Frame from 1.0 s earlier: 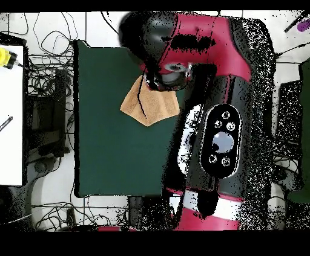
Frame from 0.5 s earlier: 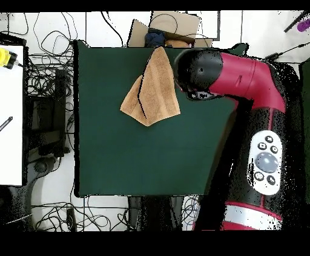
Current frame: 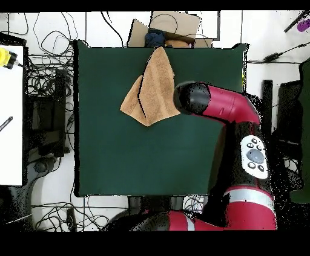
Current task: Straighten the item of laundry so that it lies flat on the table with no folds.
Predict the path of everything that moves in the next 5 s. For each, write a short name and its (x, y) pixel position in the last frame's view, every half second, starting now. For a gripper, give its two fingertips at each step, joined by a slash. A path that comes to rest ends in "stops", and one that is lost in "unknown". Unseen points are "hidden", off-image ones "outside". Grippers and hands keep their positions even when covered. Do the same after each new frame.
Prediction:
gripper: (194, 89)/(194, 89) (173, 106)/(179, 105) (162, 114)/(171, 112) (163, 115)/(171, 114) (163, 114)/(171, 112) (169, 112)/(170, 112) (170, 112)/(170, 112) (167, 117)/(176, 116) (197, 136)/(206, 137) (191, 143)/(199, 143) (172, 138)/(181, 137)

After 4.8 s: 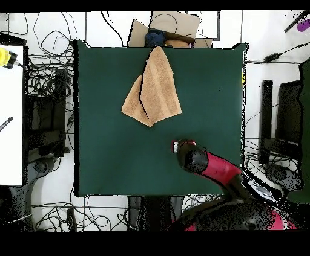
tan towel: (154, 92) (154, 92) (154, 92) (154, 90) (154, 86) (154, 84) (155, 84) (158, 89) (177, 104) (194, 127) (196, 137)
gripper: (175, 142)/(184, 141) (161, 132)/(169, 132) (143, 126)/(152, 125) (148, 111)/(157, 110) (153, 102)/(161, 102) (157, 100)/(163, 99) (160, 99)/(160, 99) (162, 102)/(162, 102) (178, 122)/(178, 122) (196, 140)/(196, 140) (194, 149)/(194, 149)

